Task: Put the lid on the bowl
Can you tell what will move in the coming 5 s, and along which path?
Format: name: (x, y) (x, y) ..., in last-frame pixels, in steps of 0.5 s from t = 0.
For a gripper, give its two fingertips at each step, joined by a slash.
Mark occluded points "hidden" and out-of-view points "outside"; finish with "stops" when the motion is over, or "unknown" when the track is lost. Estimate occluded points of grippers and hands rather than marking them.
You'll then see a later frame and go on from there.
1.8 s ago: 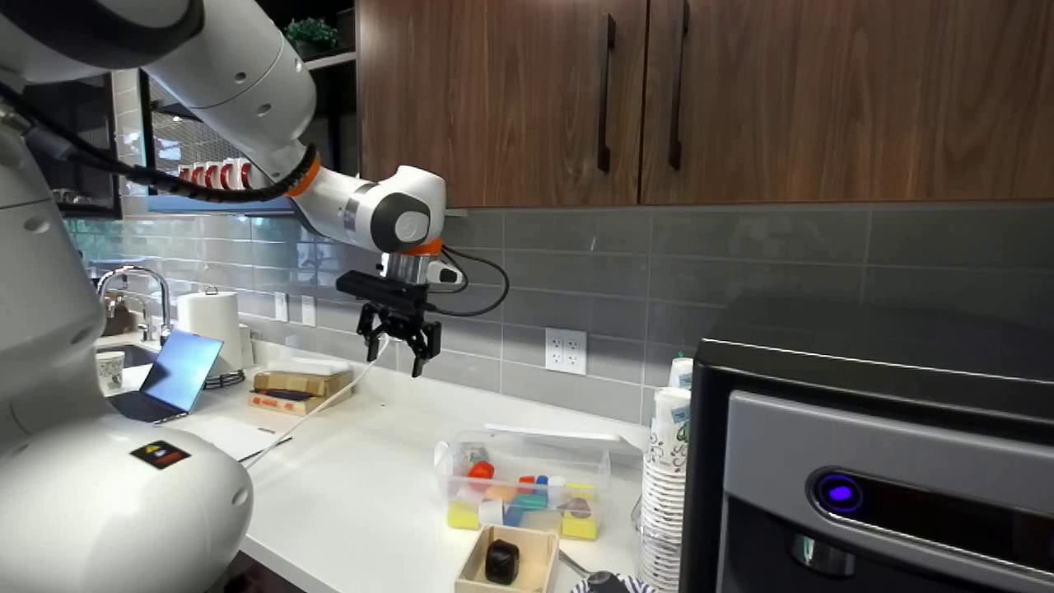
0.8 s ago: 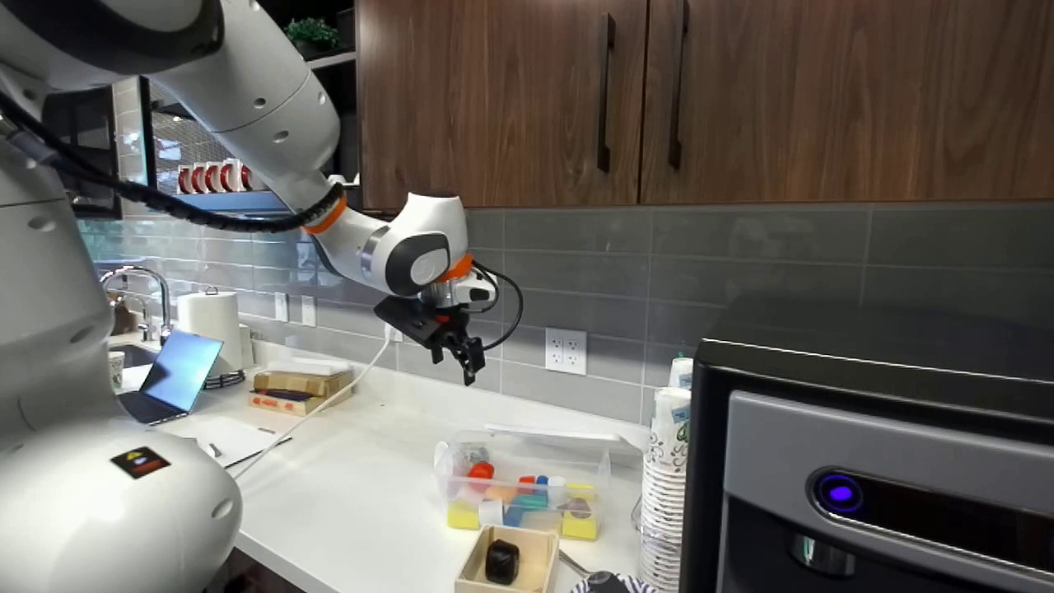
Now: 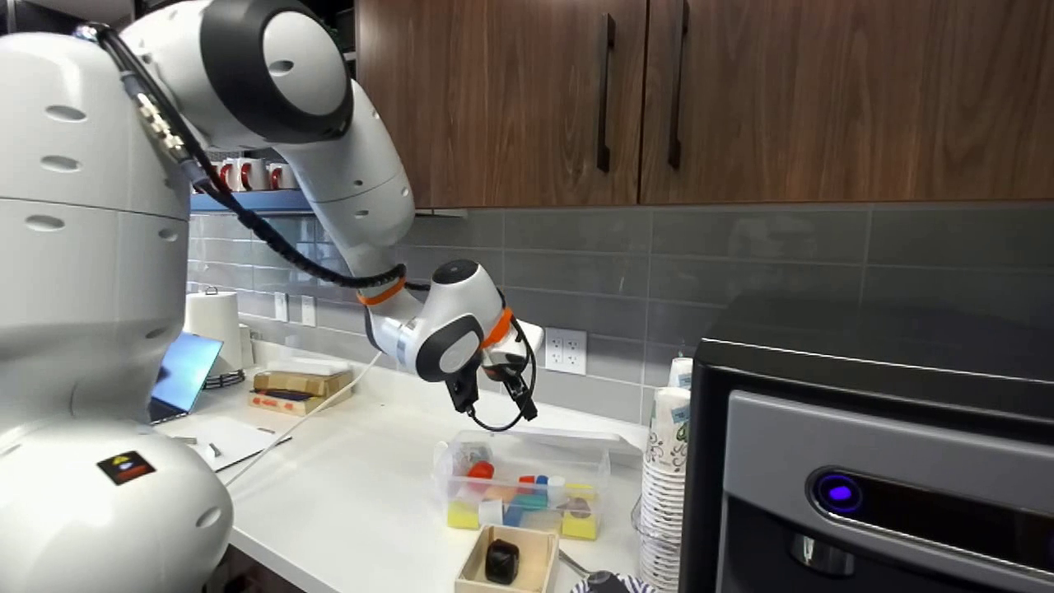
clear plastic lid: (553, 458) (553, 458) (553, 458) (553, 458) (553, 458) (553, 450) (551, 437) (547, 423) (530, 387) (527, 366) (514, 386)
gripper: (531, 416)/(514, 386) (539, 429)/(529, 396) (555, 439)/(548, 405) (566, 450)/(561, 416) (571, 449)/(567, 425) (571, 442)/(569, 434) (570, 429)/(569, 426) (556, 410)/(556, 407) (531, 382)/(530, 378) (527, 366)/(527, 362) (516, 388)/(516, 384)

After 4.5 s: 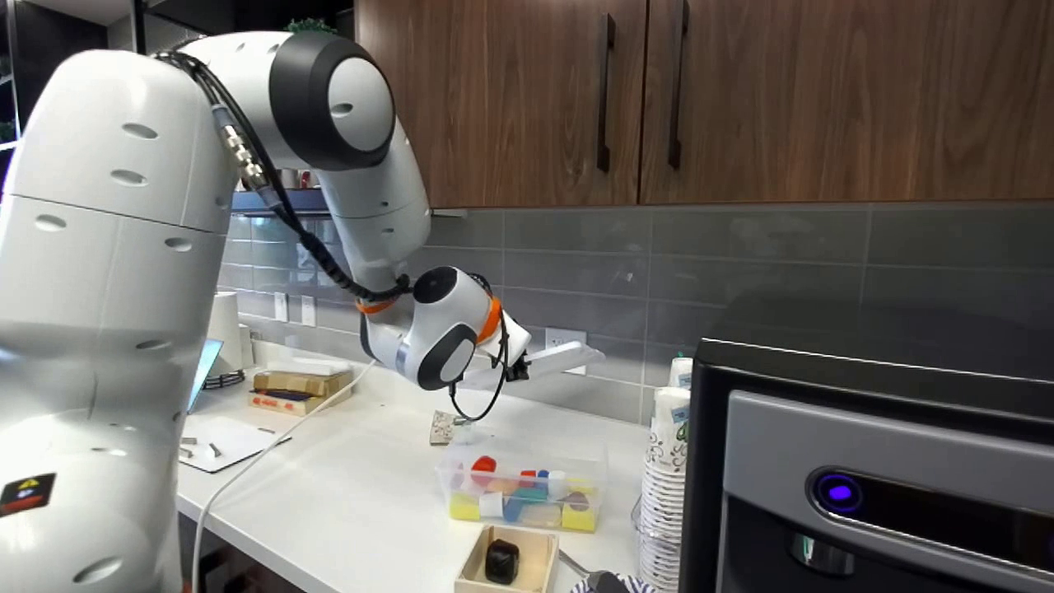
clear plastic lid: (527, 366) (513, 387) (514, 399) (516, 409) (527, 410) (529, 419) (529, 429) (532, 437) stops
gripper: (527, 366)/(526, 363) (515, 390)/(515, 386) (515, 403)/(516, 399) (512, 414)/(512, 410) (527, 413)/(527, 409) (534, 420)/(534, 415) (535, 430)/(536, 426) (544, 436)/(544, 432) (549, 437)/(549, 432) (547, 439)/(547, 436) (546, 451)/(547, 425)

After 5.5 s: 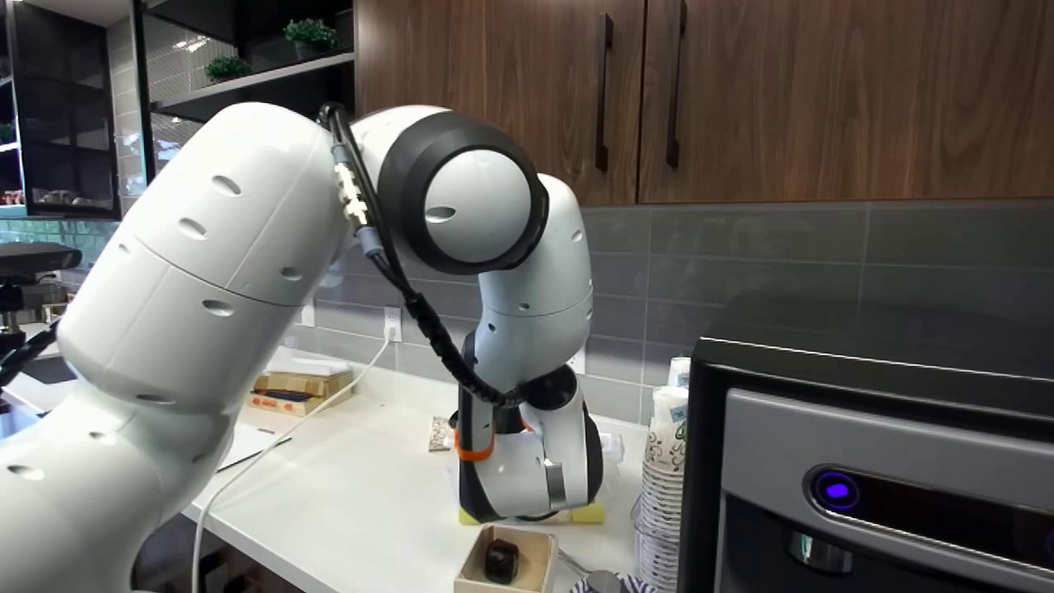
gripper: (550, 462)/(554, 416) (526, 482)/(531, 435) (520, 483)/(524, 436) (534, 481)/(538, 434) (545, 489)/(549, 441) (569, 495)/(571, 447) (577, 502)/(579, 454) (587, 501)/(588, 455) (594, 491)/(594, 445) (591, 478)/(589, 434) (599, 484)/(598, 440)

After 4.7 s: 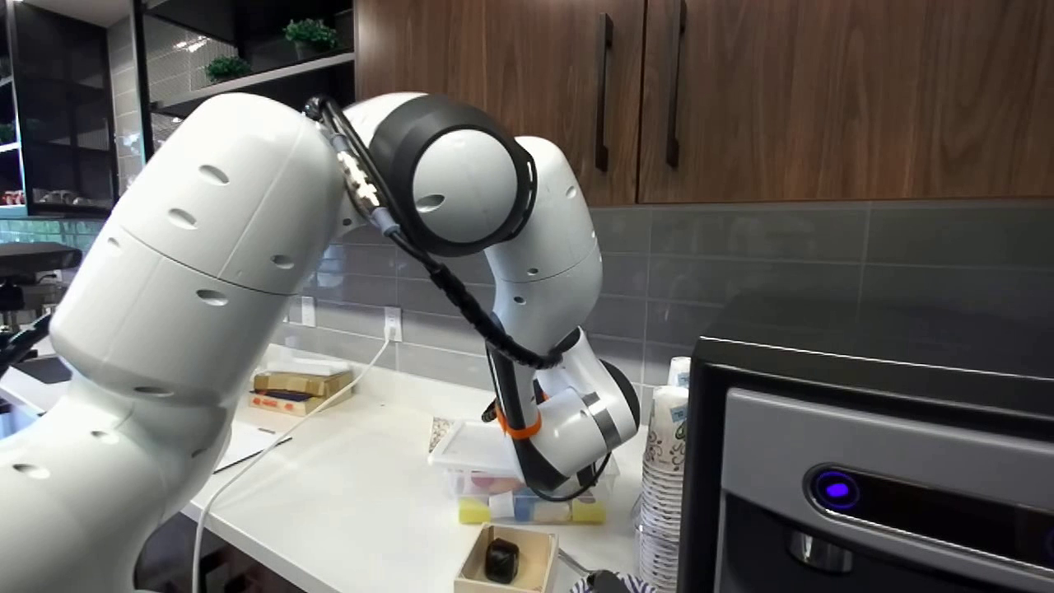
gripper: (592, 480)/(591, 437) (605, 484)/(604, 441) (612, 484)/(612, 441) (595, 468)/(597, 427) (590, 459)/(592, 421) (585, 444)/(583, 407) (573, 449)/(570, 412) (580, 457)/(578, 420) (600, 467)/(600, 430) (605, 463)/(605, 426) (595, 439)/(592, 404)

